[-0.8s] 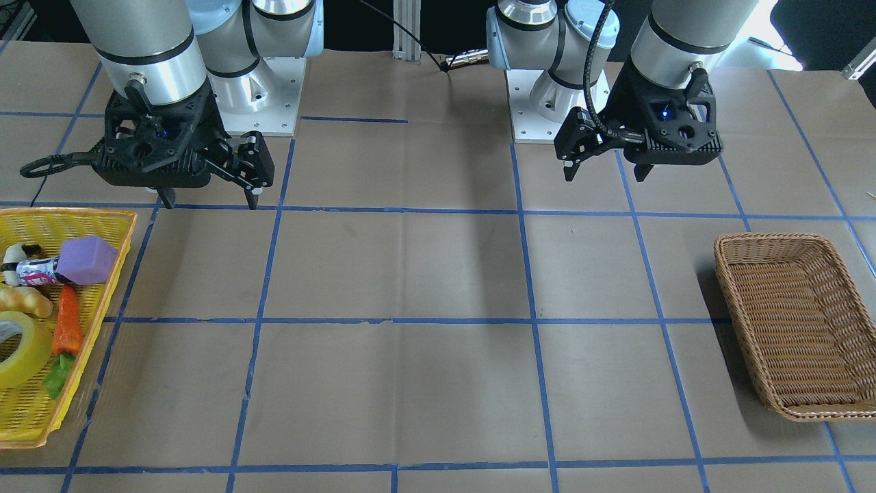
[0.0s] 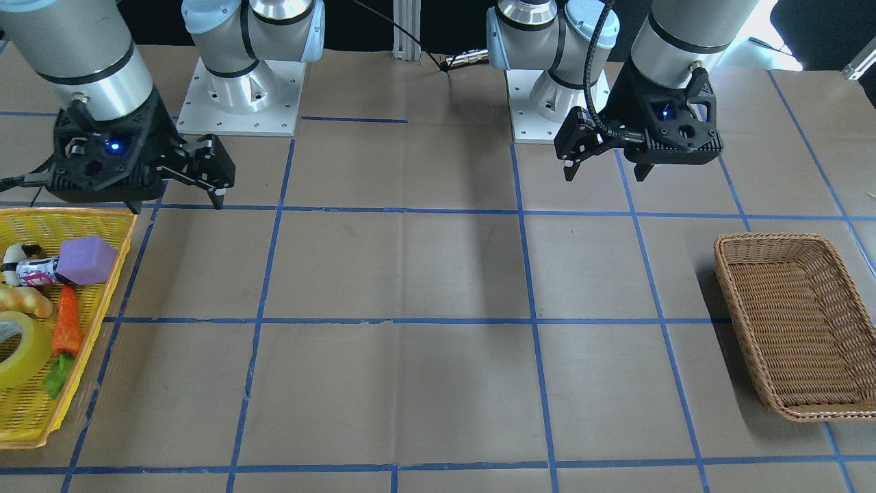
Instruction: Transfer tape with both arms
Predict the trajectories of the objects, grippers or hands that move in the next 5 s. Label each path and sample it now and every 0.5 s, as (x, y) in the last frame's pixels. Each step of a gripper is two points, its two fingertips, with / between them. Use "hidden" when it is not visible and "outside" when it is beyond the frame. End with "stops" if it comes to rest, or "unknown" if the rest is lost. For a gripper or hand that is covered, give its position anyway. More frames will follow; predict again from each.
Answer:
yellow tape roll: (12, 349) (12, 349) (12, 349) (13, 347) (12, 341) (5, 333) (63, 317) (234, 290) (328, 282) (383, 284) (399, 284)
black and white toy animal: (18, 260) (18, 260) (18, 260) (18, 260) (19, 257) (22, 247) stops
robot's left gripper: (635, 177)/(571, 176) (635, 176)/(571, 176) (634, 177)/(570, 176) (634, 177)/(570, 176) (634, 177)/(570, 176) (634, 177)/(570, 176) (635, 177)/(571, 176) (635, 177)/(571, 176) (635, 177)/(571, 176) (632, 179)/(569, 178) (564, 214)/(508, 219)
robot's right gripper: (218, 204)/(143, 208) (104, 257)/(30, 270) (36, 308)/outside (48, 311)/outside (66, 304)/(24, 324) (36, 310)/(22, 316) (51, 301)/(36, 306) (253, 276)/(239, 278) (410, 260)/(396, 260) (426, 266)/(378, 269) (333, 258)/(269, 261)

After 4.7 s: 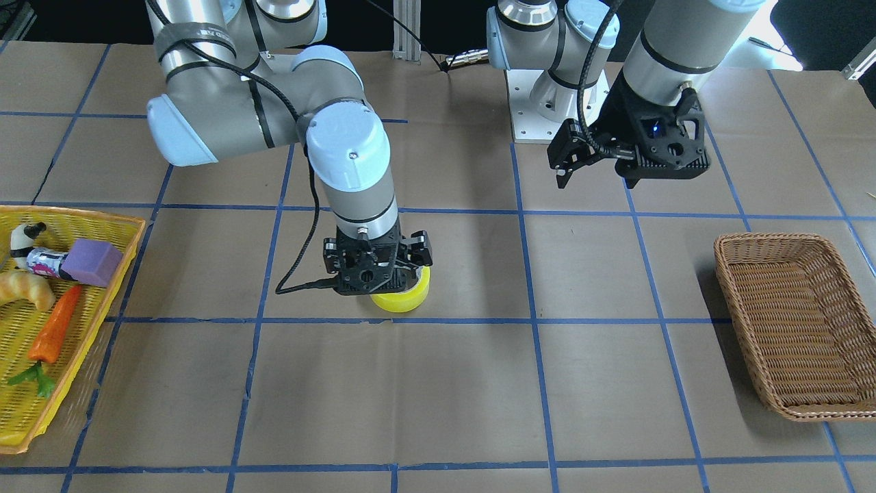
yellow tape roll: (400, 285) (398, 284) (397, 282) (393, 283) (421, 277) (521, 275) (674, 282) (791, 290) (791, 307) (791, 324) (791, 325)
robot's left gripper: (622, 185)/(560, 185) (531, 232)/(478, 237) (448, 280)/(400, 284) (429, 284)/(407, 286) (436, 279)/(425, 280) (561, 279)/(549, 280) (730, 273)/(717, 273) (833, 305)/(821, 303) (834, 327)/(816, 323) (846, 284)/(798, 272) (728, 202)/(670, 201)
robot's right gripper: (407, 271)/(353, 275) (296, 241)/(230, 242) (258, 212)/(191, 212) (256, 209)/(189, 209) stops

